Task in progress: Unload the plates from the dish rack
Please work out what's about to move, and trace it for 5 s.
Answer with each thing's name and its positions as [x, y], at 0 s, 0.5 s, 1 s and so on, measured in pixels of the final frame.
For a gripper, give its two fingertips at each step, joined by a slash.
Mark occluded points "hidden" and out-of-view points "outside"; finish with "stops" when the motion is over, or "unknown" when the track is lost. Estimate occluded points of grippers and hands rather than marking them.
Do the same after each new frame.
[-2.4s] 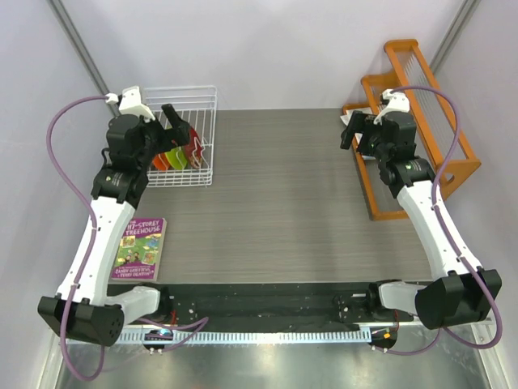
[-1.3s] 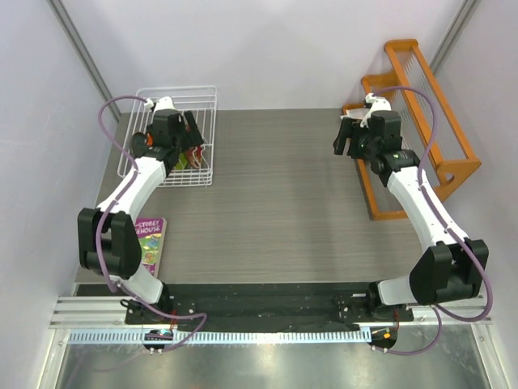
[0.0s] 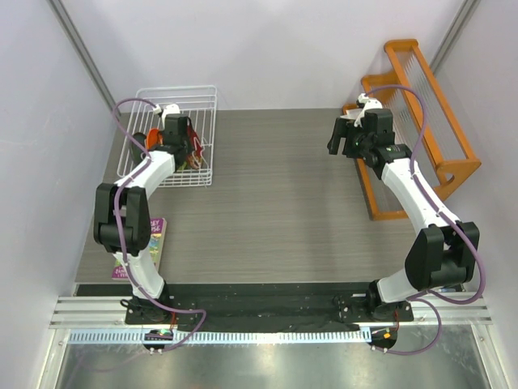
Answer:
red floral plate: [193, 148] [209, 147] [227, 146] [252, 153] [273, 155] [278, 156] [279, 162] [287, 177] [289, 189] [290, 191] [291, 194]
robot's left gripper: [182, 146]/[182, 146] [173, 139]/[173, 139] [179, 131]/[180, 130] [238, 154]/[239, 154] [260, 156]/[260, 156] [264, 158]/[264, 158] [262, 167]/[270, 164] [231, 158]/[255, 153] [191, 151]/[220, 146] [174, 152]/[202, 144] [164, 158]/[191, 149]
robot's right gripper: [329, 145]/[353, 147] [329, 146]/[353, 149] [319, 149]/[341, 152] [297, 157]/[314, 160] [288, 162]/[302, 166] [294, 159]/[295, 159] [296, 163]/[297, 163] [308, 175]/[308, 175] [305, 188]/[306, 189] [305, 190]/[309, 191] [309, 189]/[321, 193]

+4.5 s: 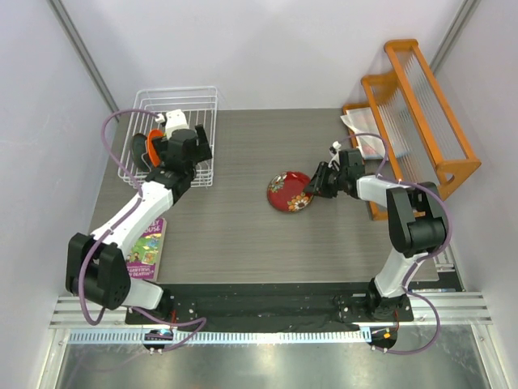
lime green plate: [175, 149] hidden [178, 148] [180, 146] [173, 134] [211, 148] [265, 164] [278, 170] [293, 180] [298, 190] [293, 190]
robot's left gripper: [172, 152]/[201, 144] [164, 158]/[191, 149] [162, 154]/[181, 146] [171, 147]/[171, 146] [160, 134]/[160, 134] [200, 150]/[200, 150] [252, 165]/[253, 164] [266, 171]/[267, 171] [221, 166]/[248, 160] [175, 157]/[204, 149] [165, 159]/[193, 150]
robot's right gripper: [305, 190]/[310, 193] [311, 190]/[323, 193] [321, 175]/[336, 178] [323, 177]/[338, 180] [323, 181]/[341, 184] [311, 171]/[330, 175] [290, 163]/[303, 168] [292, 168]/[292, 169] [309, 177]/[310, 177] [313, 186]/[313, 187] [301, 184]/[311, 188]

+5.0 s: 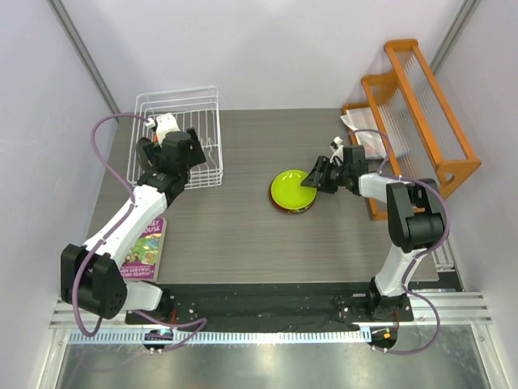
orange plate: [166, 153] hidden [166, 153] [168, 154] [167, 149] [211, 158] [256, 167] [274, 171] [278, 173] [292, 176] [295, 183]
robot's left gripper: [165, 159]/[193, 150] [163, 163]/[189, 153] [146, 154]/[169, 142] [156, 151]/[162, 148] [154, 151]/[154, 151] [156, 133]/[156, 133] [245, 170]/[245, 170] [259, 171]/[259, 171] [260, 171]/[262, 171] [236, 171]/[259, 165] [185, 156]/[215, 150]
robot's right gripper: [301, 184]/[311, 188] [309, 184]/[327, 186] [316, 174]/[336, 176] [315, 180]/[335, 181] [315, 181]/[335, 182] [313, 183]/[332, 184] [292, 170]/[306, 172] [287, 172]/[295, 174] [295, 174]/[296, 174] [313, 179]/[313, 179] [315, 185]/[315, 185]

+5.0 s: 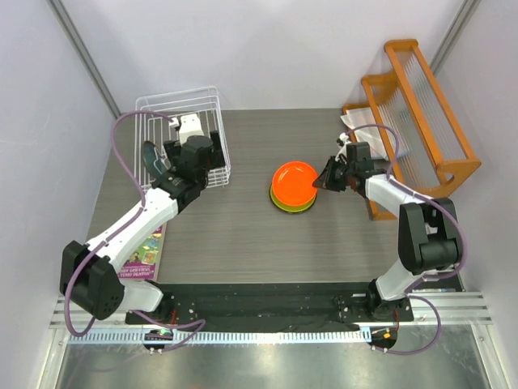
dark teal plate: [153, 160] [153, 160] hidden hidden hidden [155, 160] [153, 155] [144, 142] [178, 140] [241, 157] [279, 174]
robot's left gripper: [185, 156]/[215, 150] [174, 157]/[204, 150] [162, 156]/[192, 147] [136, 161]/[163, 148] [142, 165]/[162, 154] [142, 163]/[150, 157] [144, 162]/[147, 160] [134, 146]/[137, 145] [150, 136]/[153, 134] [235, 164]/[237, 163] [271, 177]/[273, 176]
robot's right gripper: [315, 185]/[315, 185] [311, 187]/[312, 188] [307, 184]/[320, 187] [317, 178]/[333, 181] [317, 181]/[333, 184] [317, 185]/[332, 187] [316, 185]/[332, 188] [316, 185]/[332, 187] [318, 178]/[334, 180] [300, 176]/[314, 178] [284, 175]/[295, 178]

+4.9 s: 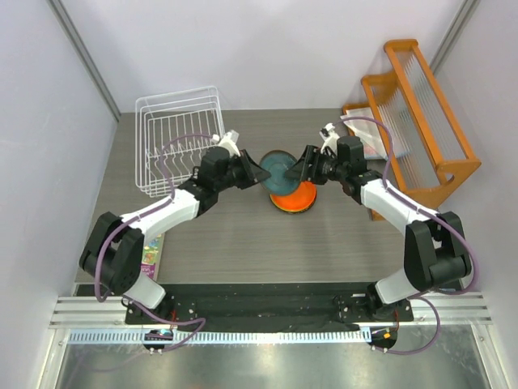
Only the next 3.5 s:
dark teal plate: [279, 173] [280, 178] [296, 185] [294, 187] [294, 190] stops
robot's left gripper: [267, 174]/[269, 173] [261, 177]/[271, 173] [227, 171]/[253, 166] [196, 175]/[224, 167] [191, 176]/[220, 169] [191, 176]/[220, 170] [191, 174]/[221, 169] [190, 165]/[220, 163]
robot's right gripper: [285, 174]/[297, 176] [290, 172]/[292, 172] [308, 183]/[310, 184] [304, 184]/[306, 185] [302, 191]/[313, 193] [310, 183]/[326, 183] [326, 186]/[343, 186] [342, 189]/[361, 191]

